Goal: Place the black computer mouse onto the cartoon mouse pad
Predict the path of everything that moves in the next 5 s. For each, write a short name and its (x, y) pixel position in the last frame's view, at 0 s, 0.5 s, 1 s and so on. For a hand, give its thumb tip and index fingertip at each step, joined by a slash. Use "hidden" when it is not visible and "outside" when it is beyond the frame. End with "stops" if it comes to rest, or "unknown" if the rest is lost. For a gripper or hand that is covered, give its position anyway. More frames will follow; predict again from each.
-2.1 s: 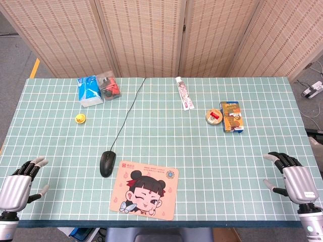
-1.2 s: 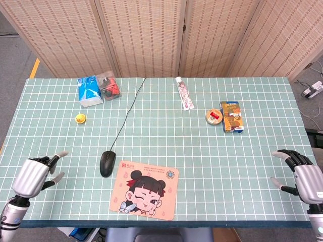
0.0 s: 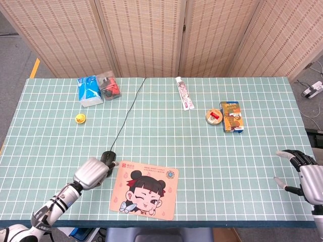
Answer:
black computer mouse: (107, 164) (107, 164) (107, 164) (106, 163) (100, 160) (94, 157) stops
left robot hand: (106, 176)/(118, 164) (111, 179)/(124, 164) (108, 176)/(119, 159) (103, 174)/(114, 156) (97, 171)/(108, 153) (92, 169)/(101, 150) (89, 167)/(98, 149) (68, 174)/(79, 153) (67, 178)/(77, 157) (70, 179)/(80, 159) (75, 181)/(86, 162)

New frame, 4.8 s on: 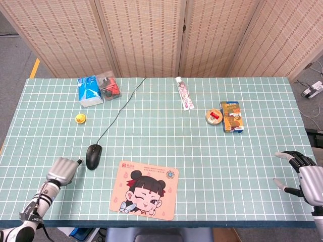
black computer mouse: (93, 157) (98, 157) (103, 156) stops
left robot hand: (72, 180)/(83, 161) (79, 182)/(91, 163) (88, 180)/(100, 163) (95, 163)/(107, 147) (103, 158)/(117, 142) (105, 163)/(117, 148) (104, 164)/(115, 150) (103, 164)/(114, 150) (103, 165)/(115, 152) (103, 166)/(114, 154) (104, 167)/(114, 155)
right robot hand: (274, 179)/(275, 154) (275, 178)/(276, 154) (276, 178)/(278, 154) (276, 178)/(277, 153) (278, 175)/(280, 152) (279, 175)/(281, 151) stops

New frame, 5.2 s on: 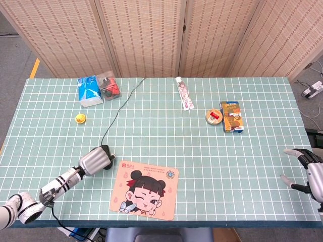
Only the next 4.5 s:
black computer mouse: (105, 157) (111, 163) (126, 176) (141, 184) (147, 185) stops
left robot hand: (104, 167)/(114, 155) (110, 173)/(119, 160) (124, 188)/(135, 175) (138, 197)/(149, 185) (143, 198)/(155, 187) (143, 200)/(155, 189) (143, 201)/(157, 190) (130, 190)/(144, 176) (93, 179)/(102, 166) (50, 181)/(52, 171)
right robot hand: (281, 175)/(284, 151) (281, 175)/(285, 151) (285, 176)/(289, 151) (290, 176)/(295, 150) (292, 176)/(298, 150) (293, 176)/(299, 150) (292, 176)/(298, 150) (287, 179)/(291, 153) (280, 180)/(282, 155) (273, 181)/(274, 157)

